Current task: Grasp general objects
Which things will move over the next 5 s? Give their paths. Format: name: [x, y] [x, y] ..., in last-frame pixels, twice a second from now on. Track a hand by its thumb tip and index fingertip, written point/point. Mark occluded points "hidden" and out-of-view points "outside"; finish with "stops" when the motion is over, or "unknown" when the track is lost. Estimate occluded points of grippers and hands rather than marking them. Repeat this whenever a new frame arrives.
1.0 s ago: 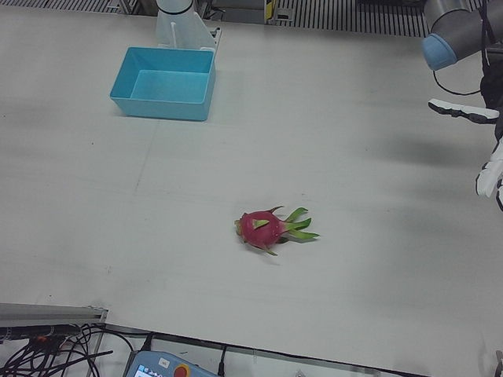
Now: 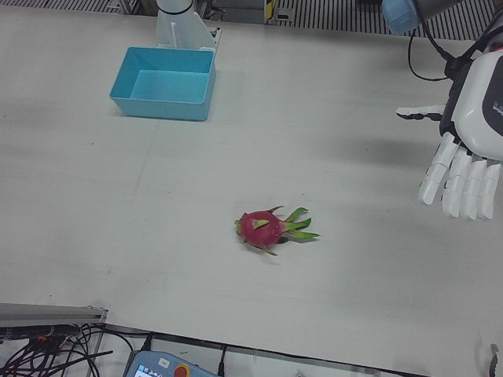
white five-fingered robot hand: [398, 113]/[424, 201] [329, 138]/[315, 220] [298, 145]/[281, 225] [267, 152]/[247, 230] [260, 163]/[241, 243] [255, 172]/[237, 250] [252, 179]/[236, 254] [255, 185]/[241, 260] [251, 186]/[237, 262] [250, 189]/[237, 262] [254, 194]/[243, 258]

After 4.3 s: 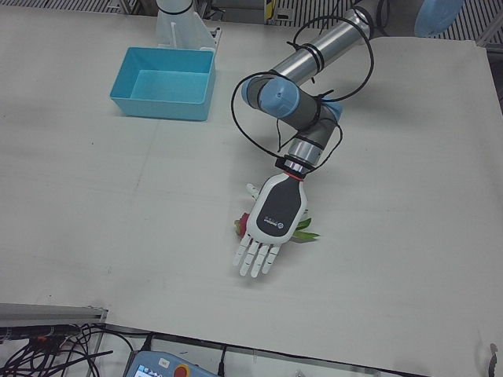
pink dragon fruit with green leaves: [270, 229] [270, 229] [270, 229] [270, 228] [269, 222] [263, 215] [254, 206] [230, 177] [201, 134] [171, 91] [161, 76]
white five-fingered robot hand: [249, 187]/[235, 263] [253, 192]/[241, 260] [256, 197]/[247, 256] [258, 202]/[251, 253] [251, 205]/[249, 248] [234, 201]/[242, 242] [216, 193]/[231, 233] [190, 157]/[201, 201] [168, 107]/[167, 148] [147, 56]/[133, 96] [140, 41]/[126, 78]

